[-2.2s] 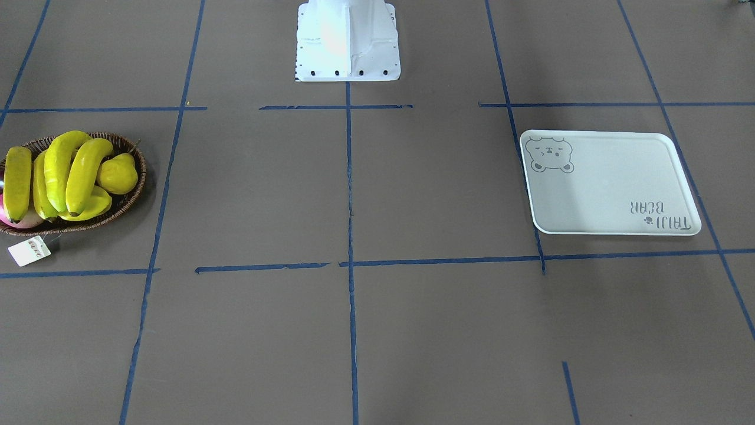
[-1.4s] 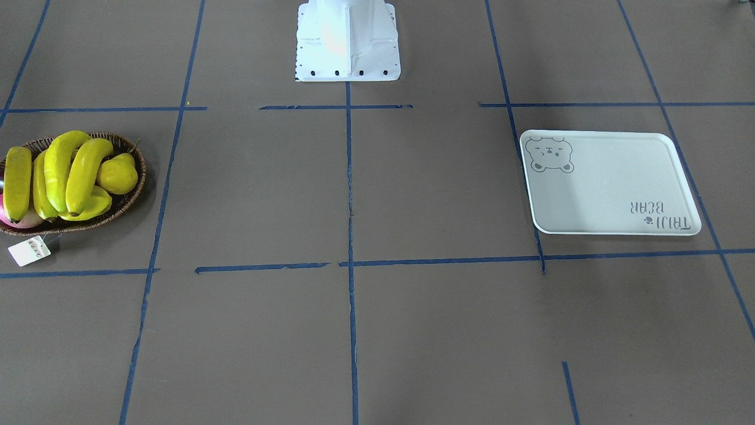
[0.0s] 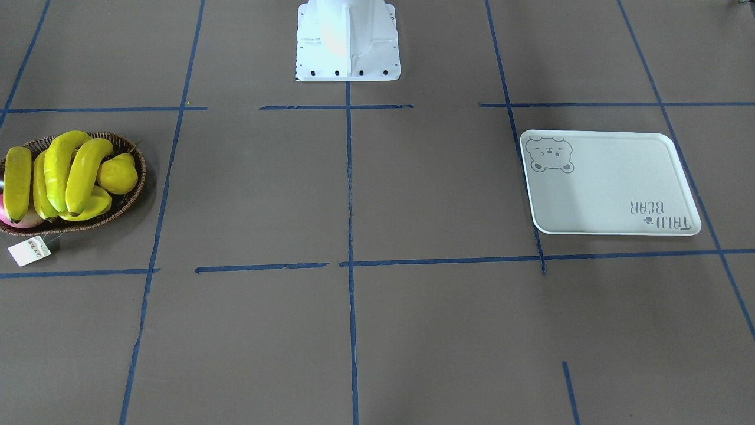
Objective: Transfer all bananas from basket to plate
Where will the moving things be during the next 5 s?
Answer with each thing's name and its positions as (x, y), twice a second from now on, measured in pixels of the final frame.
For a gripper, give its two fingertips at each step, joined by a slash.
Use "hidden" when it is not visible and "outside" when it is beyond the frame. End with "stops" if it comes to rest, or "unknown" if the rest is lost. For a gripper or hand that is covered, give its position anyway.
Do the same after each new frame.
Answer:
robot's right gripper: outside outside outside outside (17, 142)/outside (28, 147)/outside (33, 152)/outside (34, 160)/outside (27, 164)/(5, 170) outside outside

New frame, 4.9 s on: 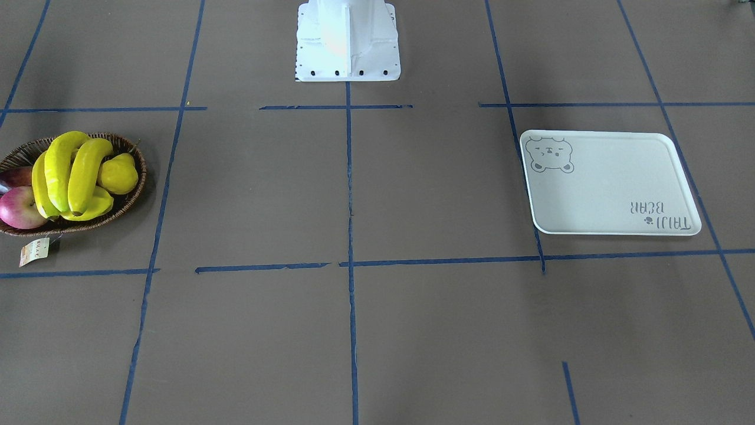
darker yellow banana: hidden (14, 170) (173, 171) (288, 140) (349, 113) (356, 110) (363, 107) (370, 105) (377, 103) (391, 115) (484, 144)
robot's left gripper: outside outside outside/(741, 149) (667, 179)/(638, 174) (514, 163)/(489, 156) (419, 125)/(391, 115) (384, 113)/(355, 101) (367, 107)/(343, 97) (365, 107)/(353, 102) (382, 122)/(372, 119) (459, 178)/(449, 179)
robot's right gripper: outside outside (204, 152)/(184, 158) (335, 112)/(317, 120) (373, 88)/(356, 97) (379, 82)/(363, 92) (381, 80)/(365, 90) (382, 79)/(366, 89) (383, 77)/(365, 87) (388, 59)/(350, 84) (378, 46)/(339, 73)

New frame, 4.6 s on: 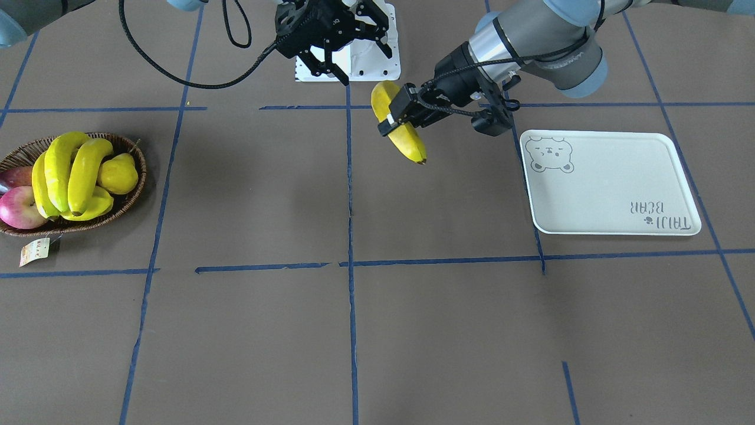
darker yellow banana: (398, 124) (509, 150) (615, 175) (630, 178) (644, 182) (655, 184) stops
robot's left gripper: (392, 134)/(382, 132) (489, 186)/(479, 188) (610, 186)/(599, 189) (651, 187)/(640, 190) (668, 186)/(646, 192) (680, 177)/(646, 185) (657, 162)/(621, 171) (560, 159)/(525, 170) (513, 152)/(479, 164) (507, 152)/(472, 163) (505, 152)/(471, 163)
robot's right gripper: (388, 56)/(349, 81) (371, 49)/(332, 76) (338, 77)/(297, 99) (329, 88)/(287, 107) (326, 91)/(284, 109) (274, 109)/(229, 120) (176, 108)/(127, 116) (108, 116)/(61, 128) (85, 133)/(41, 144) (78, 141)/(37, 149) (76, 144)/(42, 150)

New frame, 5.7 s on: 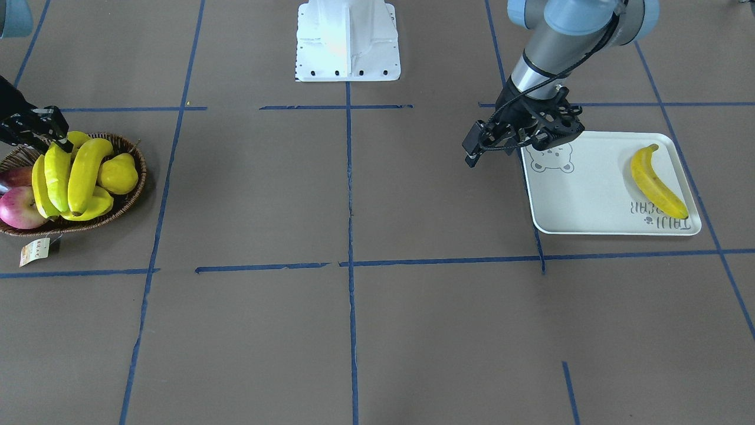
bright yellow banana: (59, 168) (102, 169) (145, 171) (188, 172) (234, 161) (281, 148) (328, 135) (343, 139) (351, 145) (365, 152) (453, 160)
robot's left gripper: (505, 153)/(470, 163) (504, 152)/(469, 163) (499, 152)/(464, 161) (474, 153)/(438, 158) (421, 148)/(392, 144) (375, 135)/(345, 127) (351, 140)/(320, 132) (335, 139)/(315, 134) (332, 140)/(320, 137) (365, 167)/(353, 167) (484, 165)/(471, 168)
robot's right gripper: (72, 149)/(49, 153) (34, 137)/(19, 141) (17, 124)/(3, 131) (186, 149)/(170, 156) (309, 121)/(295, 129) (333, 108)/(319, 115) (337, 102)/(322, 110) (337, 101)/(322, 109) (343, 89)/(311, 108) (338, 79)/(300, 101) (327, 82)/(287, 103)

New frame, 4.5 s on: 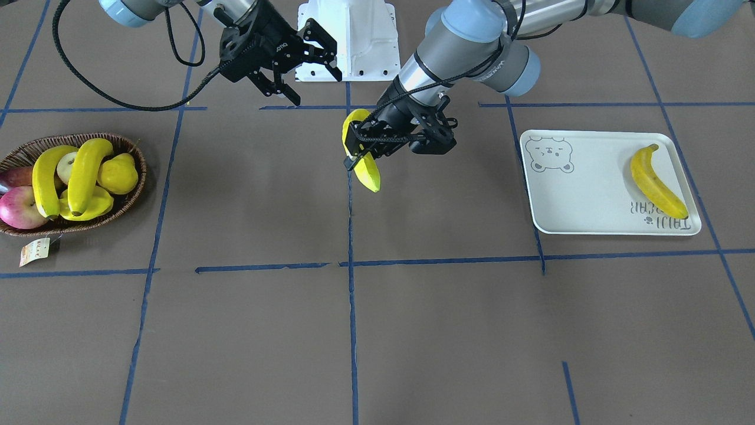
bright yellow banana: (360, 151) (448, 160) (536, 168) (623, 176) (630, 182) stops
robot's left gripper: (361, 165)/(348, 165) (477, 166)/(464, 169) (589, 169)/(575, 173) (630, 190)/(616, 194) (635, 197)/(622, 201) (649, 187)/(617, 198) (626, 175)/(590, 183) (567, 170)/(533, 177) (543, 170)/(508, 175) (539, 170)/(504, 175) (535, 168)/(500, 173)
robot's right gripper: (339, 79)/(301, 101) (327, 81)/(288, 103) (319, 89)/(280, 108) (319, 89)/(280, 109) (319, 89)/(279, 109) (317, 89)/(277, 109) (264, 104)/(224, 116) (167, 114)/(123, 122) (127, 125)/(81, 131) (118, 142)/(72, 146) (113, 149)/(69, 152)

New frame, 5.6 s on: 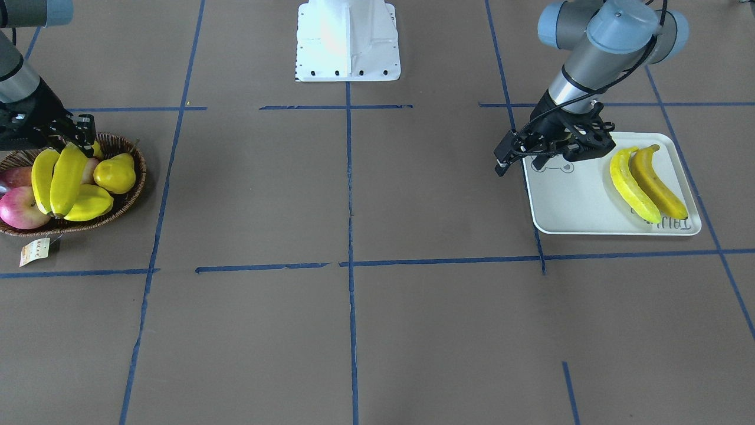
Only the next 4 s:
thick yellow banana: (70, 175) (37, 160) (123, 146) (225, 131) (318, 118) (323, 115) (329, 113) (336, 116) (342, 119)
robot's left gripper: (533, 167)/(499, 173) (527, 167)/(493, 173) (484, 165)/(451, 169) (438, 160)/(411, 156) (395, 152)/(367, 144) (352, 136)/(322, 126) (338, 121)/(309, 110) (327, 122)/(315, 118) (346, 145)/(335, 143)
robot's right gripper: (90, 154)/(70, 156) (60, 136)/(41, 140) (162, 133)/(144, 140) (293, 113)/(275, 120) (337, 90)/(320, 98) (344, 84)/(327, 92) (344, 83)/(327, 91) (348, 74)/(318, 89) (340, 56)/(300, 78)

